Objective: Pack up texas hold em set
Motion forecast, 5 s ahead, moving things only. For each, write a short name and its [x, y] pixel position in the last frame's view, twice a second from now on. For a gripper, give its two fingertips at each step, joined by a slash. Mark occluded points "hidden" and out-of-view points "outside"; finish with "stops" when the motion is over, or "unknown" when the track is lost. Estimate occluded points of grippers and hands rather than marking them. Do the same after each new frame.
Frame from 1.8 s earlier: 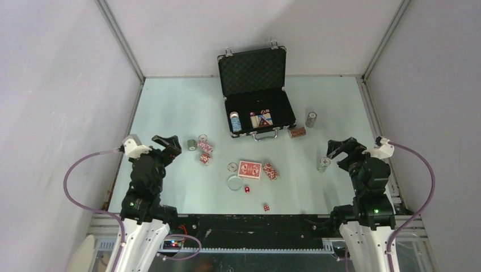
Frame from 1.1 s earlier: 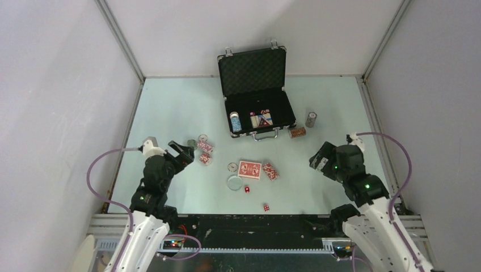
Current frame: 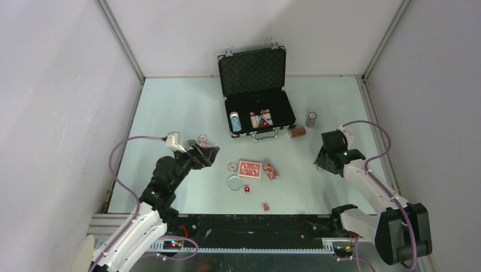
tall green chip stack: [322, 165] [298, 150] [270, 152] [258, 152] [253, 141] hidden hidden hidden hidden [242, 107] [242, 107]
robot's left gripper: [204, 149]/[218, 147] [227, 147]/[240, 157] [248, 138]/[259, 158] [254, 144]/[263, 163] [253, 147]/[258, 155] [236, 109]/[244, 109] [242, 100]/[249, 98] [242, 107]/[250, 104] [239, 107]/[253, 101] [227, 99]/[246, 94] [207, 135]/[226, 132]
robot's right gripper: [319, 163]/[327, 167] [299, 149]/[306, 152] [269, 152]/[275, 151] [259, 155]/[264, 152] [260, 143]/[274, 140] [290, 127]/[305, 130] [296, 129]/[312, 133] [300, 129]/[315, 134] [301, 129]/[316, 134] [295, 133]/[310, 137] [279, 144]/[298, 144]

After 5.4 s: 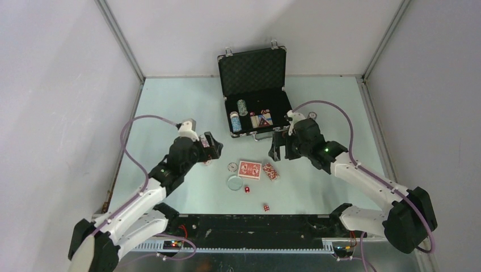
tall red chip stack: [270, 171] [270, 171] [270, 171] [270, 171] [270, 171] [270, 171] [268, 153] [259, 133] [247, 120] stops
robot's left gripper: [203, 147]/[221, 144] [204, 154]/[221, 154] [208, 158]/[225, 159] [216, 159]/[234, 161] [224, 158]/[243, 162] [205, 155]/[225, 154] [197, 154]/[217, 151] [196, 153]/[216, 150] stops
robot's right gripper: [270, 153]/[289, 149] [273, 150]/[292, 149] [264, 150]/[282, 147] [260, 147]/[278, 143] [263, 161]/[279, 156] [267, 177]/[280, 172] [266, 160]/[274, 158] [249, 127]/[257, 127] [243, 120]/[250, 120] [242, 122]/[249, 122] [243, 124]/[250, 125]

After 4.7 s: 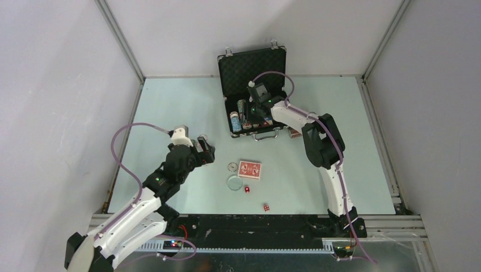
tall green chip stack: [242, 107] [243, 112] [247, 120] [248, 122] [248, 122] [248, 122] [248, 122] [248, 122] [248, 122] [248, 122] hidden
tall red chip stack: [247, 122] [250, 126] [256, 134] [257, 136] hidden hidden [257, 136] hidden [257, 136] stops
red card deck: [250, 169] [250, 169] [250, 169] [250, 169] [250, 169] [250, 169] [250, 169] [260, 170] [270, 169] [275, 168] [275, 168]
brown chip stack: [297, 132] [297, 133] [300, 138] [302, 143] hidden [304, 140] [302, 138] [301, 137] hidden [301, 137] hidden
blue chip stack: [235, 122] [238, 127] [245, 136] [247, 138] [247, 138] hidden hidden hidden [247, 138] stops
blue card deck with triangular marker: [261, 120] hidden [272, 131] hidden hidden [272, 131] [272, 131] [272, 131] hidden [272, 131] [272, 131]
robot's left gripper: [194, 151]/[213, 147] [196, 151]/[215, 148] [201, 150]/[220, 149] [209, 145]/[227, 144] [203, 149]/[221, 147] [199, 150]/[218, 148] [199, 153]/[218, 151] [202, 156]/[220, 155] [217, 156]/[236, 159] [220, 161]/[237, 165] [225, 162]/[241, 167]
robot's right gripper: [243, 123]/[250, 123] [245, 128]/[252, 128] [254, 138]/[261, 137] [250, 141]/[264, 138] [242, 153]/[256, 147] [241, 162]/[260, 155] [238, 167]/[257, 161] [246, 167]/[266, 161] [265, 161]/[285, 159] [267, 152]/[287, 151] [270, 150]/[290, 150]

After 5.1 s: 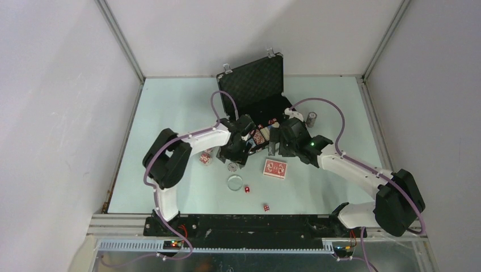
single white poker chip: [232, 167] [232, 167] [232, 167] hidden hidden hidden hidden hidden [240, 114] [236, 113] [237, 120]
robot's left gripper: [225, 162]/[241, 167] [226, 165]/[238, 169] [230, 166]/[237, 169] [232, 154]/[239, 157] [243, 158]/[249, 161] [250, 158]/[256, 162] [251, 159]/[256, 164] [237, 148]/[252, 156] [207, 142]/[224, 142] [198, 144]/[215, 143] [198, 146]/[215, 144]
robot's right gripper: [270, 149]/[290, 149] [274, 147]/[294, 148] [275, 145]/[294, 147] [268, 147]/[284, 147] [260, 146]/[268, 147] [254, 157]/[260, 158] [252, 161]/[254, 161] [255, 143]/[255, 143] [244, 119]/[244, 119] [236, 113]/[236, 113] [238, 121]/[238, 121]

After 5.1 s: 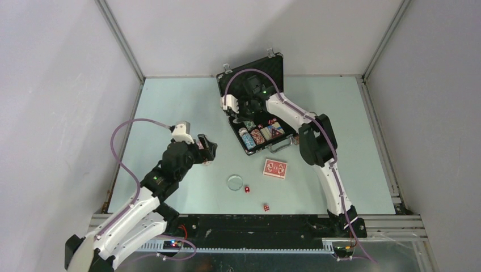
single white poker chip: [237, 120] [238, 125] [241, 131] stops
robot's left gripper: [198, 146]/[215, 144] [197, 146]/[215, 144] [200, 150]/[217, 148] [202, 151]/[219, 150] [206, 149]/[223, 148] [205, 143]/[222, 141] [196, 145]/[215, 141] [226, 121]/[238, 121] [205, 138]/[224, 135] [194, 164]/[209, 153] [201, 163]/[209, 155]
robot's right gripper: [238, 121]/[238, 121] [239, 126]/[239, 126] [244, 132]/[244, 132] [244, 132]/[244, 130] [245, 132]/[245, 131] [248, 131]/[247, 128] [242, 130]/[248, 116] [252, 120]/[266, 110] [273, 127]/[290, 124] stops

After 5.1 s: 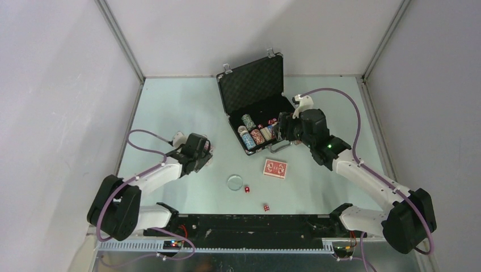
short red chip stack: [205, 159] hidden hidden hidden [234, 114] hidden hidden hidden [242, 128] stops
robot's left gripper: [202, 163]/[208, 155] [194, 162]/[199, 157] [204, 145]/[209, 140] [224, 115]/[228, 111] [231, 113]/[235, 109] [233, 115]/[238, 111] [234, 119]/[239, 116] [238, 125]/[243, 122] [238, 126]/[244, 123] [239, 128]/[244, 125] [237, 130]/[248, 125]

